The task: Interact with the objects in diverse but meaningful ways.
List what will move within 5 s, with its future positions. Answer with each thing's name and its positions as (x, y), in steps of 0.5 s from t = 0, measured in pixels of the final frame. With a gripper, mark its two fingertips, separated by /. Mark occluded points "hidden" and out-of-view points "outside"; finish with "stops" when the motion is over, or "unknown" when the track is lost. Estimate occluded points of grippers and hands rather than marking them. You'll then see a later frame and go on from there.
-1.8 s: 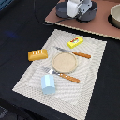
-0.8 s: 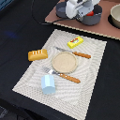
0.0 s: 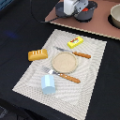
large gray pot: (85, 10) (87, 11) (90, 12) (91, 12) (90, 12) stops
red toy strawberry: (85, 10) (86, 11) (88, 11) (89, 12) (91, 12) (89, 13) (88, 12) (90, 13) (91, 12) stops
gripper: (76, 14)/(79, 12) (79, 14)/(82, 12) (83, 16)/(86, 14) (83, 17)/(86, 14) (83, 17)/(85, 14) (82, 15)/(85, 12) (84, 7)/(87, 5) outside outside outside (78, 11)/(82, 8)

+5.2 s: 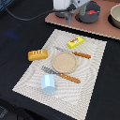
toy bread loaf: (38, 55) (38, 55) (38, 55) (38, 55) (38, 55) (38, 55) (38, 55) (38, 55) (38, 58) (39, 52) (40, 45)
gripper: (75, 16)/(79, 13) (66, 29)/(70, 26) (55, 39)/(58, 36) (48, 42)/(50, 38) (43, 44)/(44, 39) (39, 50)/(39, 46) (37, 56)/(37, 52) (36, 59)/(36, 54) (36, 60)/(36, 56) (36, 60)/(36, 56) (40, 52)/(38, 48)

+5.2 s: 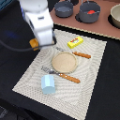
toy bread loaf: (40, 42) (49, 36) (58, 40) (64, 48) (67, 56) (64, 59) (62, 59) (63, 60) (64, 61) (65, 62) (66, 62)
gripper: (41, 44)/(39, 40) (51, 37)/(48, 33) (60, 41)/(57, 38) (65, 49)/(63, 45) (67, 57)/(65, 52) (64, 59)/(63, 55) (62, 60)/(61, 55) (62, 60)/(61, 55) (63, 62)/(62, 57) (65, 64)/(64, 59) (72, 57)/(70, 52)

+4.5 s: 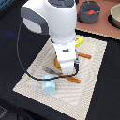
yellow butter box: (76, 42) (76, 42) (76, 42) (76, 42) (76, 42) (76, 42) (76, 42) (76, 41) (77, 34) (78, 27) (76, 26)
gripper: (65, 64)/(64, 59) (72, 57)/(70, 52) (78, 36)/(75, 31) (82, 27)/(79, 23) (84, 31)/(81, 27) (84, 40)/(81, 36) (83, 43)/(81, 39) (83, 43)/(80, 40) (84, 42)/(81, 39) (87, 30)/(82, 27) (87, 18)/(81, 16)

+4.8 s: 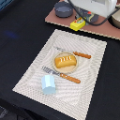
yellow butter box: (79, 23) (71, 31) (63, 38) (52, 47) (39, 57) (26, 68) (16, 78) (16, 79) (19, 79) (22, 82) (22, 84)
gripper: (87, 20)/(82, 18) (84, 19)/(78, 17) (75, 32)/(68, 29) (63, 44)/(57, 41) (51, 54)/(46, 49) (37, 65)/(32, 60) (27, 75)/(24, 70) (28, 76)/(24, 71) (30, 76)/(26, 70) (32, 79)/(29, 74) (31, 84)/(28, 79)

